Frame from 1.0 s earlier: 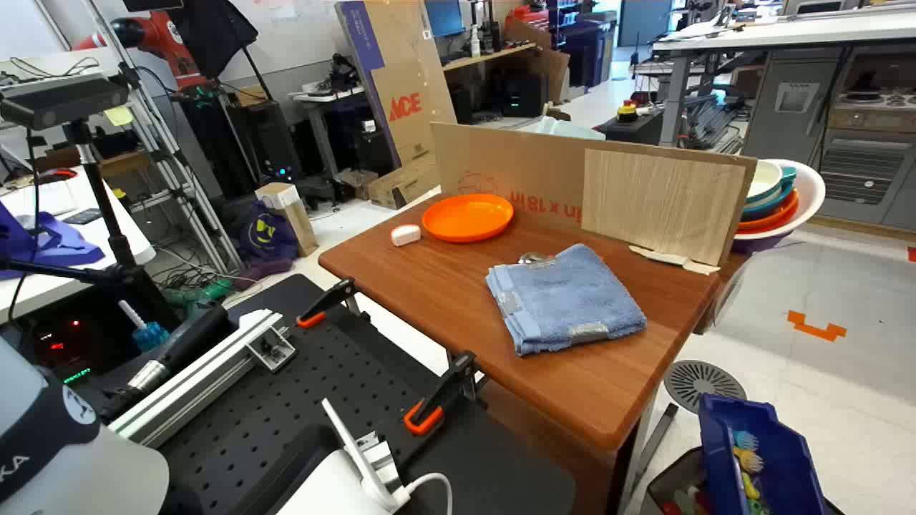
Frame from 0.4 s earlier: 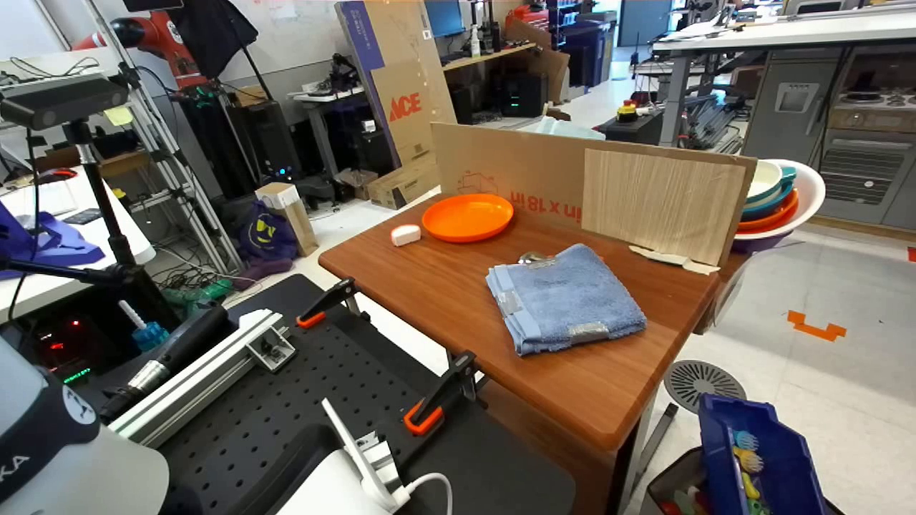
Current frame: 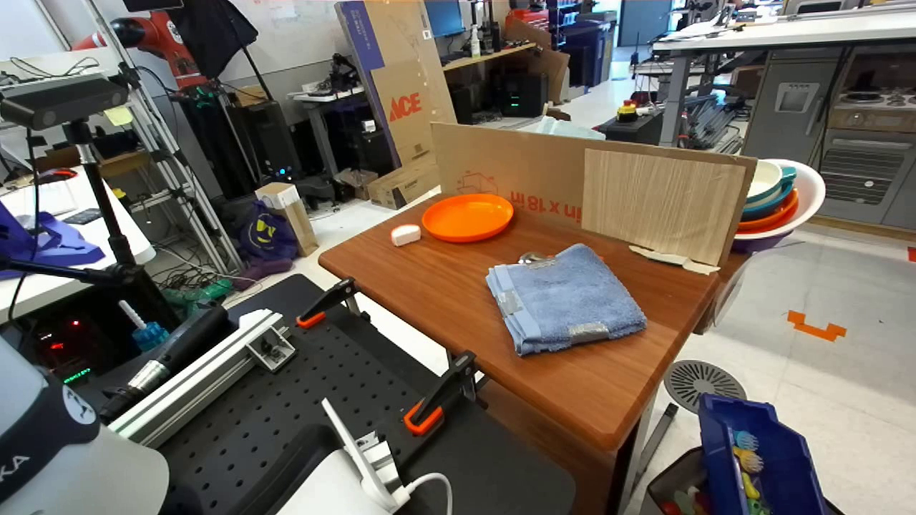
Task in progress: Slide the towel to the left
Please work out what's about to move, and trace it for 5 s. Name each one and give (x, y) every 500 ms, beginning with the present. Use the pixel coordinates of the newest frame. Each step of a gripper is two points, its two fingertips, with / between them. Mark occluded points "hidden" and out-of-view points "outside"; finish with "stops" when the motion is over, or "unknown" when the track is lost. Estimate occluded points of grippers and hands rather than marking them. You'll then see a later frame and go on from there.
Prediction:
folded blue towel: (564, 299) (564, 299) (564, 299) (564, 299) (564, 299) (565, 300) (564, 301) (558, 304) (550, 306) (539, 308) (518, 302)
gripper: outside/(525, 3) (660, 80)/(569, 91) (651, 162)/(572, 153) (635, 223)/(565, 205) (616, 272)/(554, 251) (618, 302)/(556, 282) (618, 312)/(555, 295) (606, 325)/(543, 312) (601, 321)/(539, 315) (590, 317)/(529, 315) (567, 310)/(508, 310)

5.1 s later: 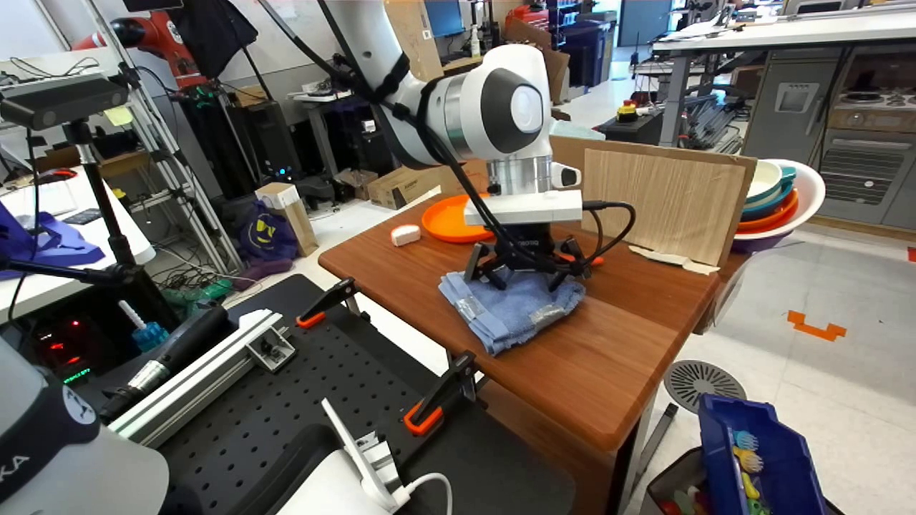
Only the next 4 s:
folded blue towel: (511, 300) (487, 292) (471, 292) (456, 292) (450, 293) (446, 292) (429, 286) (419, 279) (419, 279)
gripper: (559, 307)/(501, 308) (534, 296)/(479, 299) (516, 293)/(463, 299) (501, 290)/(449, 301) (496, 290)/(445, 303) (495, 290)/(444, 303) (472, 278)/(423, 291) (453, 249)/(404, 262) (451, 215)/(399, 228)

